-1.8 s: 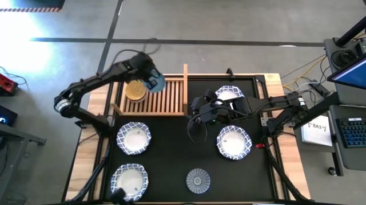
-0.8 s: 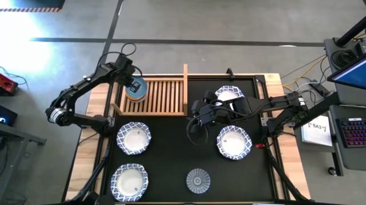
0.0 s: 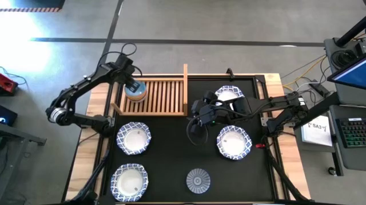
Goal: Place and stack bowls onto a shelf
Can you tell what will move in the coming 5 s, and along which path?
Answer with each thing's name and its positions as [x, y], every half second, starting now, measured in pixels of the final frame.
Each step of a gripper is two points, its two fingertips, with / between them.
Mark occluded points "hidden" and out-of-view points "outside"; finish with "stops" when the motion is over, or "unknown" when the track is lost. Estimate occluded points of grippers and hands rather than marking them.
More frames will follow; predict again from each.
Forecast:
pink bowl with striped interior: [198, 181] [198, 181] [198, 181] [198, 181] [198, 181] [198, 181] [196, 182] [186, 156] [179, 129] [179, 117] [175, 112]
left gripper: [136, 91]/[130, 93] [140, 92]/[133, 95] [151, 105]/[145, 110] [153, 121]/[145, 128] [154, 124]/[145, 131] [155, 124]/[146, 131] [156, 125]/[146, 132] [160, 133]/[155, 140] [165, 120]/[164, 135] [166, 117]/[168, 133] [166, 116]/[170, 131]
right gripper: [190, 107]/[187, 118] [197, 112]/[194, 123] [194, 141]/[197, 151] [191, 168]/[199, 175] [189, 176]/[198, 179] [190, 178]/[194, 180] [189, 178]/[192, 179] [186, 159]/[187, 161] [184, 134]/[184, 136] [183, 122]/[183, 125] [180, 117]/[181, 120]

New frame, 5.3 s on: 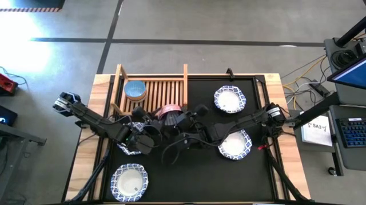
pink bowl with striped interior: [170, 116] [170, 115] [171, 121] [170, 122] [164, 114] [142, 93] [136, 88] stops
left gripper: [166, 117]/[170, 131] [165, 124]/[168, 129] [166, 125]/[166, 128] [165, 125]/[166, 128] [160, 116]/[159, 118] [141, 96]/[139, 98] [137, 91]/[136, 92] [137, 89]/[136, 91] [139, 90]/[137, 92] [139, 89]/[133, 94] [147, 92]/[141, 97]
right gripper: [177, 120]/[177, 122] [176, 119]/[177, 121] [177, 118]/[177, 125] [181, 115]/[178, 126] [198, 104]/[194, 114] [204, 115]/[203, 127] [205, 119]/[206, 132] [206, 120]/[207, 133] [208, 122]/[208, 136] [210, 124]/[210, 136] [215, 126]/[216, 138]

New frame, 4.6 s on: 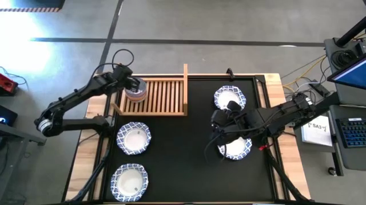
white dish with blue patterned rim: [234, 142] [234, 142] [234, 142] [234, 142] [234, 142] [234, 143] [233, 148] [214, 154] [195, 158] [187, 160] [185, 161]
left gripper: [139, 89]/[133, 94] [149, 92]/[143, 98] [157, 98]/[155, 105] [161, 104]/[162, 111] [161, 104]/[162, 111] [161, 108]/[163, 115] [164, 116]/[161, 123] [164, 133]/[160, 143] [170, 144]/[165, 155] [175, 151]/[170, 161] [176, 157]/[174, 163]
right gripper: [211, 125]/[211, 137] [216, 126]/[217, 138] [217, 134]/[222, 142] [216, 146]/[225, 147] [217, 149]/[225, 148] [219, 151]/[223, 149] [221, 153]/[223, 151] [210, 160]/[212, 159] [202, 164]/[204, 162] [199, 164]/[200, 162] [198, 165]/[200, 161]

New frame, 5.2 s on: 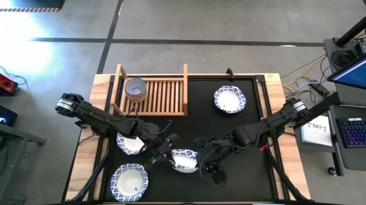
white dish with blue patterned rim: [184, 161] [182, 156] [169, 122] [162, 105] [161, 94] [165, 92] stops
left gripper: [175, 160]/[174, 163] [174, 158]/[173, 160] [167, 127]/[168, 129] [163, 110]/[163, 112] [163, 99]/[163, 101] [166, 97]/[167, 100] [169, 98]/[170, 101] [169, 98]/[168, 105] [170, 117]/[169, 126] [173, 129]/[171, 139] [174, 131]/[171, 142]
right gripper: [198, 165]/[199, 160] [202, 157]/[201, 147] [203, 133]/[202, 121] [205, 128]/[203, 117] [206, 128]/[204, 116] [207, 128]/[205, 116] [208, 127]/[206, 116] [211, 124]/[209, 112] [220, 115]/[221, 104] [220, 111]/[224, 104] [220, 114]/[223, 109]

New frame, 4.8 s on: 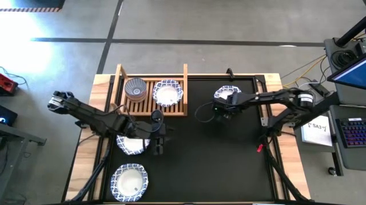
white dish with blue patterned rim: [230, 99] [224, 110] [218, 121] [210, 131] [201, 141] [193, 149] [190, 147] [189, 140] [185, 131] [168, 114] [159, 98]
left gripper: [174, 129]/[171, 140] [174, 133]/[171, 144] [174, 137]/[171, 148] [176, 141]/[173, 152] [180, 144]/[177, 155] [183, 147]/[180, 157] [181, 149]/[181, 152] [181, 143]/[180, 145] [179, 134]/[178, 137] [169, 119]/[169, 122] [162, 104]/[162, 106]
right gripper: [220, 110]/[224, 104] [220, 118]/[222, 113] [220, 126]/[221, 123] [217, 134]/[218, 131] [210, 142]/[210, 139] [205, 148]/[204, 145] [203, 147]/[202, 142] [206, 138]/[204, 130] [210, 130]/[206, 119] [216, 122]/[213, 111] [224, 116]/[221, 105]

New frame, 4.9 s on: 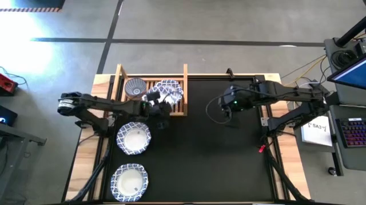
white dish with blue patterned rim: [158, 99] [163, 95] [167, 92] stops
left gripper: [161, 105]/[162, 107] [164, 101]/[165, 104] [166, 99]/[167, 101] [165, 99]/[166, 101] [164, 99]/[165, 101] [164, 98]/[164, 101] [162, 97]/[162, 104] [161, 97]/[160, 105] [161, 97]/[160, 105] [158, 97]/[157, 104] [149, 122]/[145, 128]

